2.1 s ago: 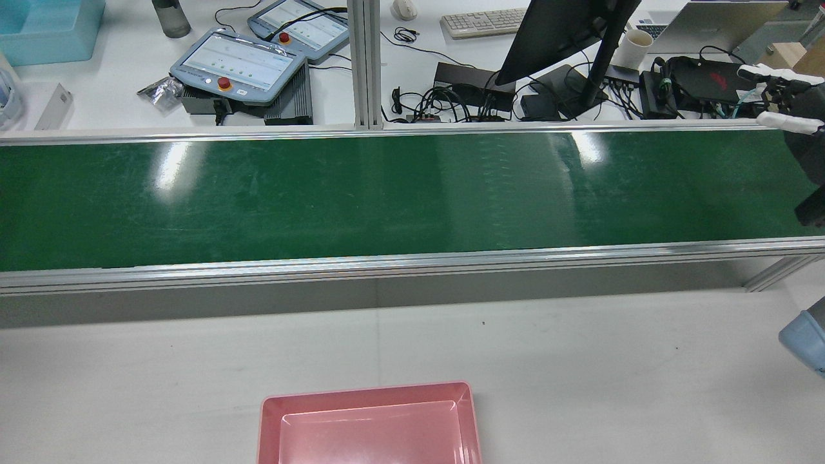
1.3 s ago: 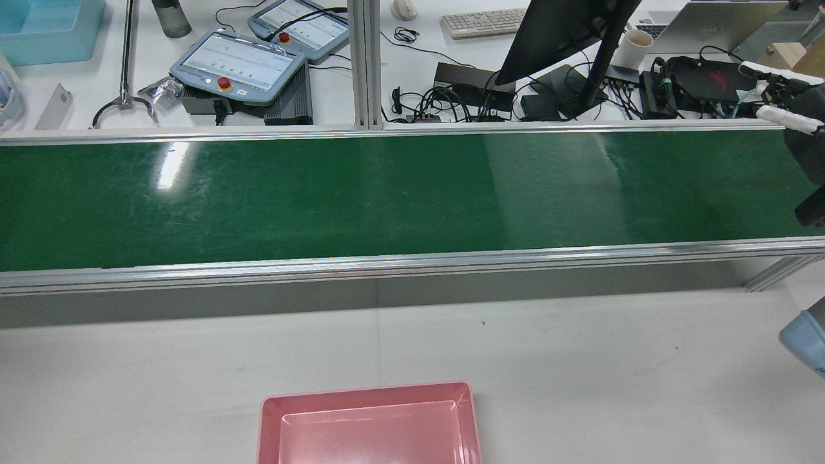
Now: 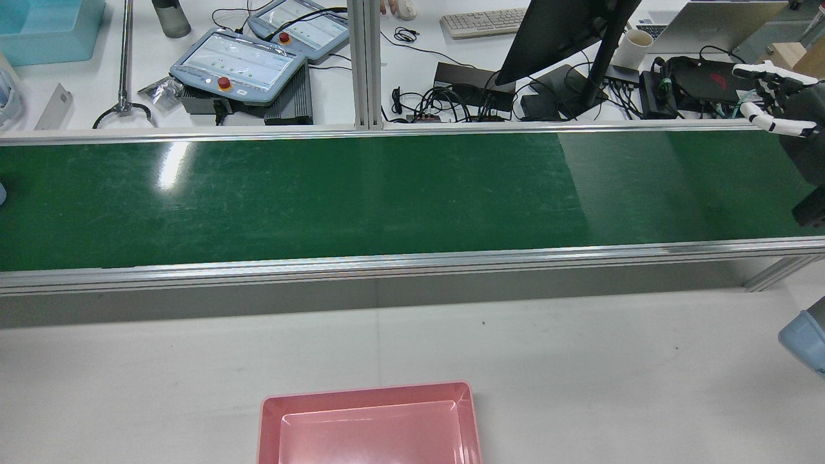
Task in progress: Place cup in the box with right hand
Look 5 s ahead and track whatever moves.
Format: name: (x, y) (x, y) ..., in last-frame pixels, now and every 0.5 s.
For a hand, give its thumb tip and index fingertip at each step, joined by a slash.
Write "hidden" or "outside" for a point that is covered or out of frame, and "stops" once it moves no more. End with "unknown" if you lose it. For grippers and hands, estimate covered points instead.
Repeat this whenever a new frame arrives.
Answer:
light blue cup: (0, 191) (8, 176) (43, 174) (78, 172) (119, 170) (160, 169) (200, 167) (239, 166) (276, 164) (315, 164) (353, 163)
robot hand: (742, 107)/(735, 70) (756, 114)/(730, 81) (766, 116)/(753, 87) (776, 118)/(777, 92) (766, 119)/(764, 76) (755, 120)/(747, 58) (747, 124)/(736, 47) (745, 132)/(733, 57) (738, 139)/(725, 68) (731, 141)/(719, 72) (725, 142)/(714, 75)

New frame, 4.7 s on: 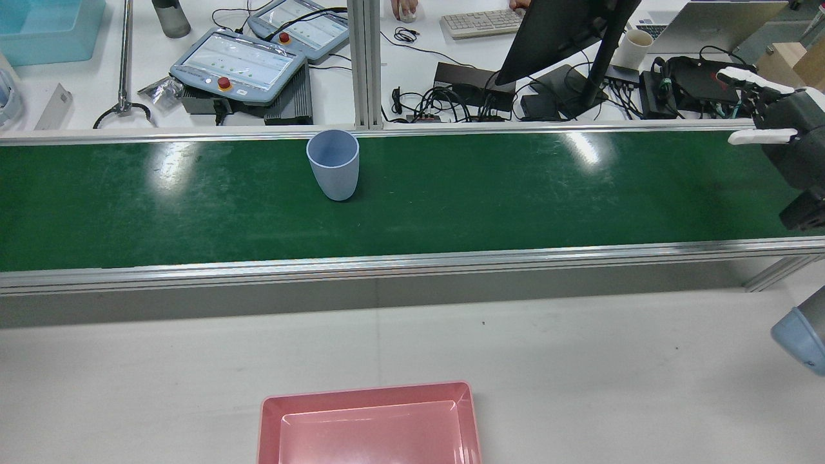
light blue cup: (334, 164) (371, 162) (407, 161) (444, 160) (480, 159) (515, 158) (549, 157) (584, 157) (617, 157) (643, 155) (664, 153)
robot hand: (728, 139)/(718, 72) (722, 145)/(710, 78) (714, 149)/(703, 81) (702, 148)/(692, 80) (696, 152)/(685, 84) (688, 156)/(675, 92) (680, 161)/(665, 100) (666, 165)/(653, 108) (658, 174)/(643, 115) (658, 181)/(642, 123) (650, 178)/(641, 134)

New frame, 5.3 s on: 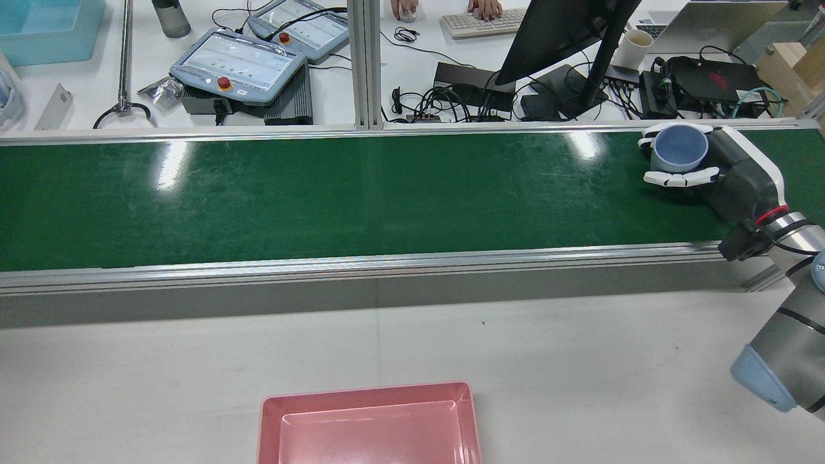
light blue cup: (678, 152) (662, 120) (578, 82) (465, 170) (423, 280) (382, 388) (383, 400) (384, 442) hidden hidden hidden
robot hand: (644, 177)/(641, 142) (632, 146)/(622, 133) (555, 117)/(536, 111) (449, 214)/(431, 212) (412, 326)/(379, 307) (375, 436)/(327, 400) (375, 441)/(313, 402) (402, 454)/(309, 406) (417, 407)/(331, 356) (415, 327)/(367, 284) (571, 140)/(541, 139)

